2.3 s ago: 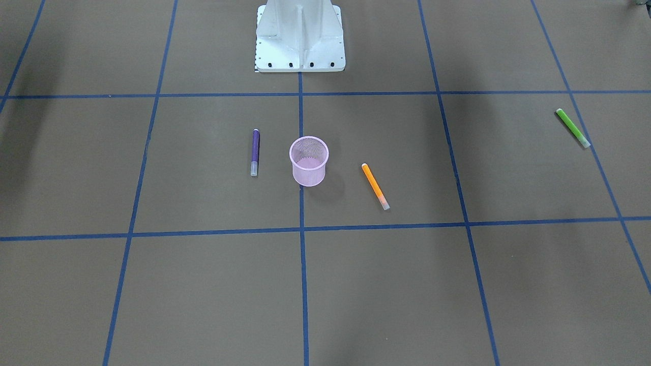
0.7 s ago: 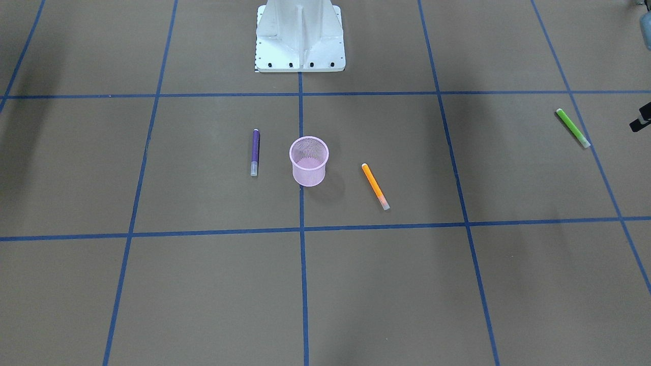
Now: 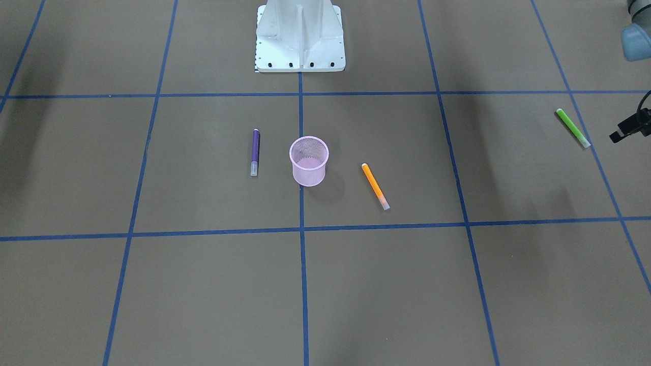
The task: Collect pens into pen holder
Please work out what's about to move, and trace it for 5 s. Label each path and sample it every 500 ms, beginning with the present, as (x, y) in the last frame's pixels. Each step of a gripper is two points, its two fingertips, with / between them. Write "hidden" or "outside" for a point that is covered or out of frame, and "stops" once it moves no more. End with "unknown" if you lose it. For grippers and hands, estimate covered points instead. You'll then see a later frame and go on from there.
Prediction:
robot's left gripper: (640, 134)/(612, 140) (624, 121)/(599, 131) (605, 125)/(582, 137) (600, 135)/(576, 146) (594, 137)/(574, 146) (586, 138)/(569, 145) (581, 136)/(565, 142) (582, 132)/(567, 138) stops

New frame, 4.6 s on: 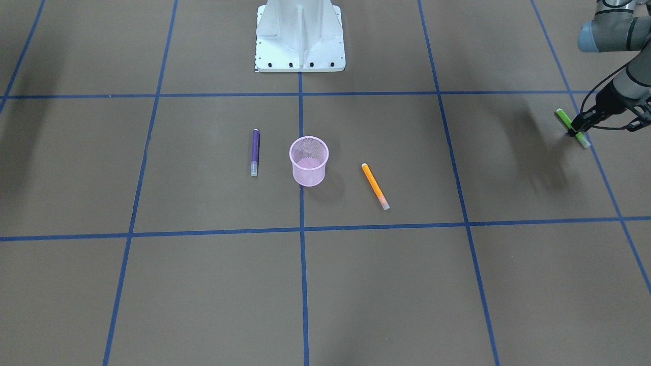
green pen: (573, 128) (573, 128) (573, 128) (571, 128) (563, 128) (555, 134) (547, 150) (538, 166) (505, 168) (455, 161) (418, 157)
robot's left gripper: (581, 131)/(569, 135) (580, 132)/(570, 136) (578, 134)/(570, 137) (577, 133)/(572, 136) (572, 133)/(568, 135) (558, 141)/(554, 142) (550, 166)/(546, 168) (548, 178)/(543, 181) (523, 171)/(518, 174) (475, 166)/(469, 169) (415, 158)/(409, 160)

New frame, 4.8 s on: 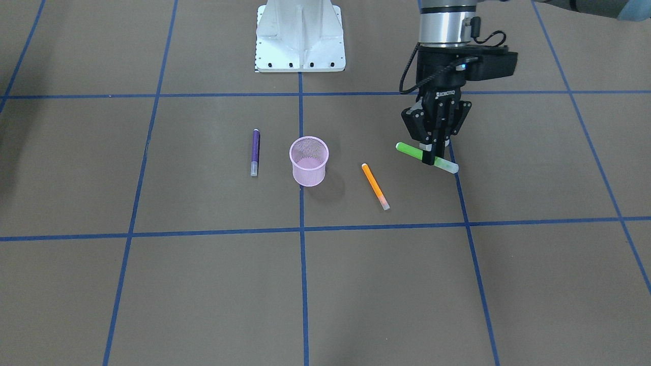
green pen: (427, 158) (405, 155) (385, 154) (385, 154) (384, 155) (384, 156) (384, 156) (377, 156) (369, 156) (359, 158) (339, 162)
robot's left gripper: (437, 162)/(430, 164) (401, 157)/(394, 158) (394, 157)/(387, 159) (392, 158)/(385, 160) (392, 159)/(385, 160) (392, 159)/(385, 161) (392, 160)/(385, 161) (391, 160)/(384, 162) (388, 160)/(381, 161) (363, 161)/(356, 162) (342, 158)/(334, 159)

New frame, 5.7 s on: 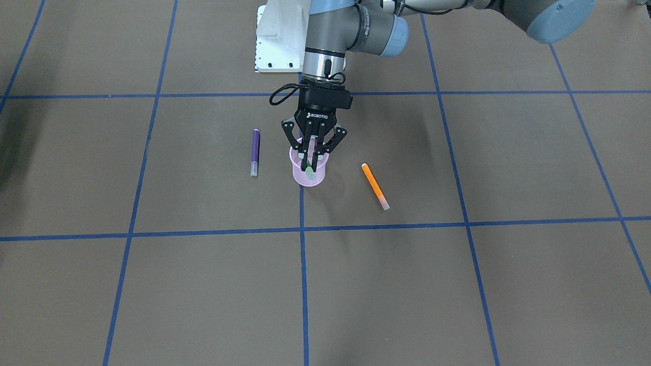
yellow pen: hidden hidden hidden hidden hidden hidden hidden hidden (18, 155) (67, 157) (116, 159)
robot's left gripper: (311, 171)/(304, 170) (306, 168)/(298, 167) (306, 166)/(299, 165) (315, 168)/(308, 167) (320, 160)/(295, 156) (333, 149)/(293, 142) (378, 159)/(338, 161) (395, 179)/(361, 190) (396, 189)/(365, 202) stops
robot's right gripper: outside outside outside outside outside outside outside outside outside (57, 176)/(49, 181) (115, 167)/(108, 172)

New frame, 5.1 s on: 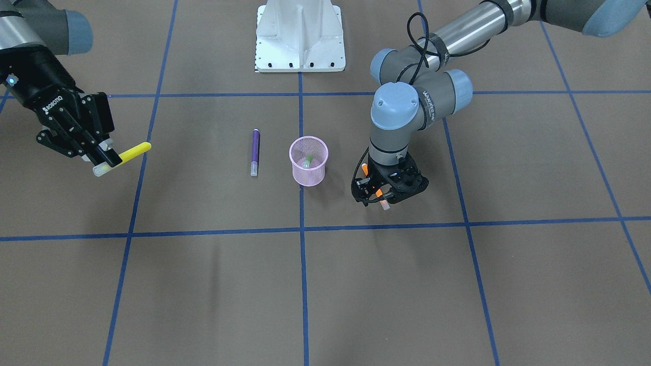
orange pen: (375, 186) (375, 186) (375, 186) (375, 186) (375, 184) (380, 184) (387, 184) (393, 185) stops
yellow pen: (122, 160) (152, 156) (180, 152) (191, 151) (201, 151) (220, 151) (246, 152) (272, 154) (292, 155) (300, 157) (305, 158)
robot's left gripper: (394, 191)/(365, 203) (389, 191)/(365, 201) (386, 194)/(369, 200) (385, 195)/(374, 199) (383, 195)/(377, 197) (387, 194)/(381, 196) (399, 195)/(392, 197) (404, 196)/(397, 198) stops
robot's right gripper: (119, 166)/(112, 171) (152, 161)/(145, 166) (179, 158)/(172, 163) (189, 157)/(182, 162) (198, 158)/(191, 162) (222, 155)/(214, 160) (263, 161)/(256, 165) (283, 163)/(276, 167) (292, 156)/(285, 159) (304, 159)/(297, 162) (305, 161)/(297, 164)

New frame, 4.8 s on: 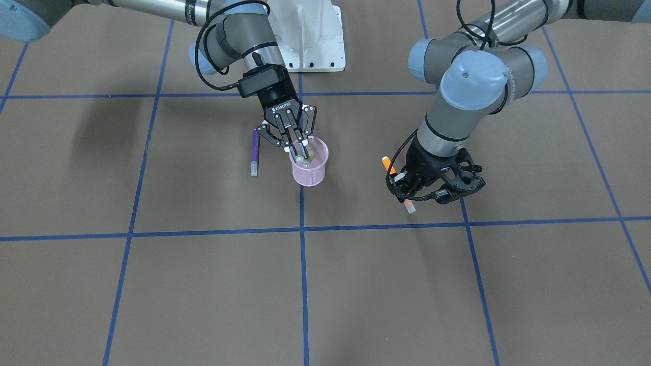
orange pen: (399, 185) (394, 178) (389, 172) (384, 165) (357, 158) (330, 152) (318, 155) (321, 166) (320, 169) (317, 165) (315, 162)
robot's left gripper: (406, 197)/(400, 199) (403, 194)/(397, 196) (402, 185)/(395, 185) (389, 177)/(381, 175) (340, 154)/(333, 152) (327, 155)/(320, 153) (321, 163)/(314, 161) (325, 179)/(319, 177) (324, 178)/(317, 176) (320, 173)/(314, 170) (319, 171)/(312, 169)
robot's right gripper: (306, 160)/(299, 163) (316, 151)/(289, 161) (317, 139)/(279, 154) (288, 152)/(250, 164) (257, 161)/(218, 163) (256, 163)/(220, 159) (260, 162)/(224, 158) (264, 163)/(228, 158) (266, 162)/(231, 157) (268, 161)/(234, 155) (271, 158)/(237, 153)

